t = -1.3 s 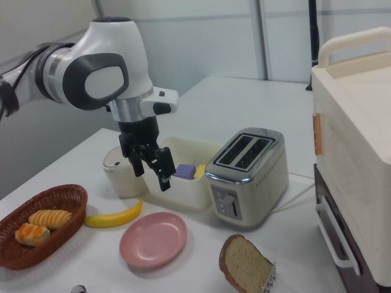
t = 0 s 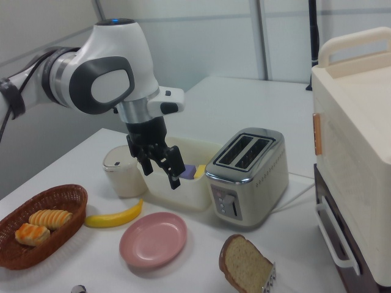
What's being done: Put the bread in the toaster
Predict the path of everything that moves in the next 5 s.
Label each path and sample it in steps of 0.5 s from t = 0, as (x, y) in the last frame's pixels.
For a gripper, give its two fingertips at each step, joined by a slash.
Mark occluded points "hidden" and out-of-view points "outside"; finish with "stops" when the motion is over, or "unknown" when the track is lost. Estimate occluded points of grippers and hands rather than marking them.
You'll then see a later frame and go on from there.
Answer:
slice of bread: (247, 267) (247, 267) (247, 265) (249, 256) (251, 247) (252, 229) (249, 184) (245, 138) (244, 136) (242, 140) (241, 144)
gripper: (176, 186)/(151, 174) (194, 197)/(167, 186) (224, 221)/(193, 215) (240, 248)/(211, 246) (241, 253)/(235, 253) (245, 211)/(241, 212) (239, 146)/(236, 146) (237, 128)/(234, 127) (227, 131)/(225, 130) (232, 151)/(229, 150) (231, 154)/(224, 151)

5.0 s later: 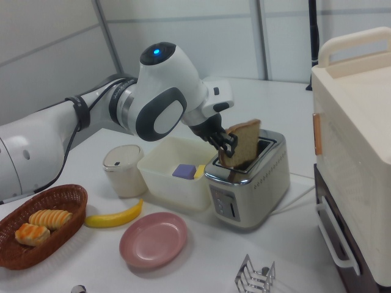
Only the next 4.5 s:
slice of bread: (241, 145) (248, 151) (250, 153) (250, 153) (249, 152) (248, 151) (247, 150) (250, 154) (253, 159) (254, 161)
gripper: (231, 154)/(223, 150) (236, 156)/(212, 144) (238, 152)/(214, 140) (248, 150)/(224, 142) (247, 158)/(231, 154) (242, 153)/(238, 152) (237, 153)/(234, 152) (228, 152)/(225, 150) (248, 145)/(229, 131) (235, 153)/(216, 138)

